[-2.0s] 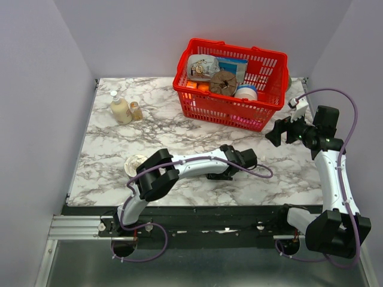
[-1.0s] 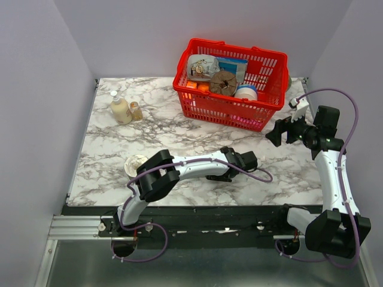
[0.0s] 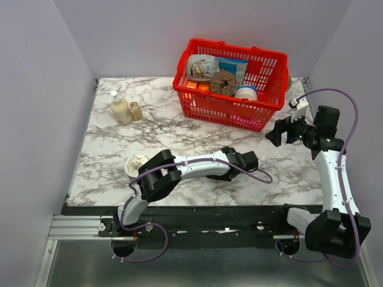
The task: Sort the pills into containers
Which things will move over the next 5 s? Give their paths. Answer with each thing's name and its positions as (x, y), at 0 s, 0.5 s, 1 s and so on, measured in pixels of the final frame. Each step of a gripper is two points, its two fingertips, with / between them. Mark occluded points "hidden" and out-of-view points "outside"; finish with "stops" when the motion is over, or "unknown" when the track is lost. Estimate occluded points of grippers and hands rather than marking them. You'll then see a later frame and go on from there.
white pill bottle: hidden hidden hidden hidden hidden (210, 166) (197, 160) (195, 166) (194, 174) (194, 176) (203, 179)
white bottle cap: (257, 163) (257, 163) (257, 163) (257, 163) (257, 163) (257, 163) (257, 163) hidden hidden hidden (235, 164)
robot's left gripper: (208, 160)/(206, 171) (208, 160)/(206, 170) (205, 161)/(204, 171) (204, 161)/(204, 171) (200, 163)/(201, 174) (201, 159)/(205, 169) (202, 156)/(206, 167) (203, 167)/(206, 180) (196, 171)/(199, 184) (196, 172)/(198, 185) (204, 177)/(205, 189)
robot's right gripper: (267, 135)/(283, 127) (267, 135)/(283, 127) (267, 134)/(283, 127) (267, 135)/(283, 127) (267, 135)/(282, 127) (264, 137)/(278, 126) (258, 162)/(263, 143) (258, 171)/(257, 151) (258, 172)/(257, 155) (256, 169)/(255, 161) (242, 165)/(242, 159)

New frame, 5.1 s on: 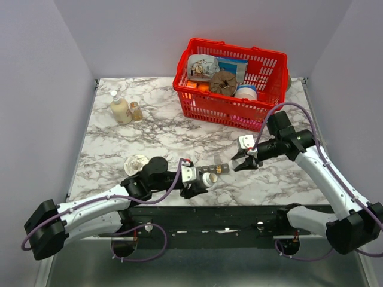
white pill bottle: (205, 180) (210, 179) (212, 178) (210, 177) (207, 172) (209, 167) (211, 161) (211, 162) (210, 165) stops
white bottle cap: (235, 164) (226, 170) (221, 173) (218, 170) (214, 165) (215, 160) (215, 155) (216, 156) (215, 159) stops
robot's left gripper: (208, 179)/(209, 191) (215, 178)/(216, 189) (216, 179)/(217, 190) (214, 176)/(218, 186) (208, 167)/(211, 179) (212, 158)/(216, 170) (216, 160)/(220, 171) (215, 161)/(220, 172) (214, 164)/(218, 175) (213, 163)/(218, 173) (211, 166)/(214, 178)
robot's right gripper: (234, 168)/(232, 160) (223, 177)/(219, 170) (222, 177)/(218, 169) (218, 172)/(216, 164) (211, 169)/(210, 164) (214, 168)/(209, 148) (218, 167)/(214, 145) (215, 161)/(213, 139) (214, 161)/(212, 142) (214, 160)/(213, 149) (215, 166)/(211, 156)

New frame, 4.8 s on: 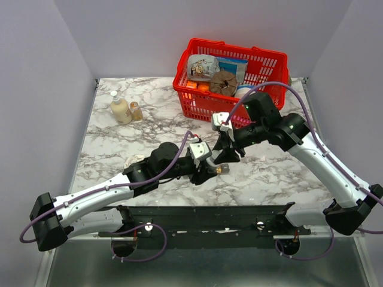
white pill bottle: (210, 164) (208, 170) (209, 171) (209, 170) (208, 170) (208, 170) (207, 171) (205, 172) (202, 171) (197, 166) (197, 161)
white bottle cap: (215, 157) (215, 163) (215, 164) (215, 163) (214, 163) (214, 164) (213, 164) (210, 165) (206, 164) (203, 159) (202, 154)
robot's left gripper: (213, 163)/(217, 174) (210, 168)/(213, 180) (212, 170)/(215, 181) (211, 169)/(214, 181) (211, 171)/(214, 182) (211, 172)/(214, 183) (211, 171)/(214, 182) (210, 174)/(212, 185) (205, 172)/(208, 183) (196, 162)/(201, 173) (197, 160)/(202, 171)
robot's right gripper: (214, 162)/(213, 152) (216, 169)/(212, 158) (215, 170)/(211, 160) (215, 169)/(211, 158) (214, 170)/(210, 159) (213, 170)/(209, 160) (213, 170)/(209, 160) (212, 173)/(207, 163) (207, 172)/(203, 162) (200, 164)/(200, 156) (199, 166)/(198, 153)

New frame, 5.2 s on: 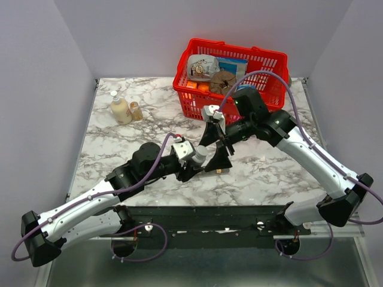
white pill bottle: (197, 158) (200, 162) (202, 165) (202, 166) (202, 169) (200, 170) (198, 169) (195, 161) (195, 153) (200, 160) (204, 168)
white bottle cap: (202, 151) (205, 156) (207, 159) (207, 160) (207, 162) (205, 163) (203, 162) (201, 153) (199, 146) (203, 154) (208, 163)
robot's left gripper: (199, 157)/(204, 168) (206, 167)/(208, 179) (206, 167)/(209, 178) (206, 166)/(209, 178) (206, 171)/(208, 182) (205, 171)/(206, 183) (203, 169)/(206, 181) (196, 158)/(201, 169) (198, 148)/(204, 159) (204, 163)/(206, 175) (209, 170)/(209, 182)
robot's right gripper: (204, 170)/(198, 149) (213, 172)/(203, 148) (210, 170)/(202, 150) (207, 164)/(203, 153) (208, 169)/(204, 159) (205, 170)/(201, 160) (204, 169)/(200, 160) (196, 159)/(196, 150) (197, 159)/(196, 142) (216, 167)/(205, 142) (218, 175)/(205, 154)

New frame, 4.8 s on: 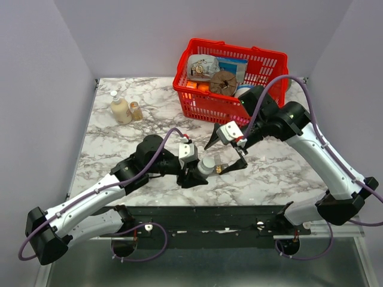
white pill bottle: (204, 168) (204, 168) (200, 162) (194, 155) (194, 147) (201, 163) (204, 169) (200, 163) (194, 147) (197, 153) (205, 169)
white bottle cap: (208, 163) (209, 162) (205, 156) (199, 148) (197, 139) (205, 156) (208, 163) (204, 156) (197, 140) (200, 146) (208, 163)
robot's left gripper: (208, 170)/(209, 182) (209, 170)/(210, 182) (204, 162)/(207, 174) (198, 150)/(204, 160) (196, 144)/(203, 153) (206, 163)/(208, 175) (210, 172)/(210, 183) (203, 160)/(206, 171) (197, 143)/(205, 151) (205, 164)/(207, 175) (211, 175)/(209, 185)
robot's right gripper: (219, 174)/(204, 150) (214, 174)/(204, 158) (204, 165)/(199, 154) (197, 153)/(196, 144) (196, 155)/(196, 137) (216, 168)/(205, 142) (212, 172)/(203, 158) (202, 161)/(198, 151) (196, 149)/(199, 134) (219, 162)/(209, 136) (217, 178)/(204, 159)

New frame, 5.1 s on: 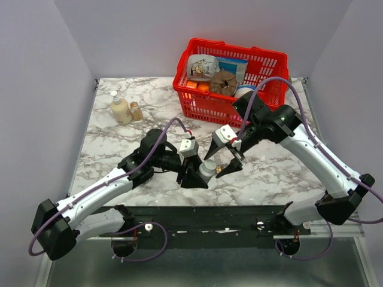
white pill bottle: (206, 171) (199, 160) (192, 146) (200, 161) (202, 166) (199, 163) (192, 148) (193, 153) (202, 165) (201, 159) (195, 141)
white bottle cap: (209, 166) (203, 154) (196, 138) (203, 155) (206, 161) (203, 158) (193, 142) (193, 147) (204, 160) (204, 153) (199, 133)
robot's left gripper: (211, 175)/(209, 186) (204, 161)/(207, 172) (196, 143)/(203, 151) (205, 161)/(207, 173) (211, 172)/(209, 184) (206, 163)/(208, 174) (194, 140)/(202, 149) (200, 151)/(204, 163) (210, 166)/(209, 178) (208, 163)/(208, 175) (198, 138)/(206, 147)
robot's right gripper: (216, 178)/(204, 160) (201, 162)/(197, 152) (193, 150)/(196, 134) (220, 169)/(207, 143) (210, 175)/(202, 163) (201, 166)/(197, 156) (186, 147)/(188, 133) (215, 156)/(205, 129) (212, 177)/(198, 155) (203, 166)/(197, 155) (192, 142)/(197, 130)

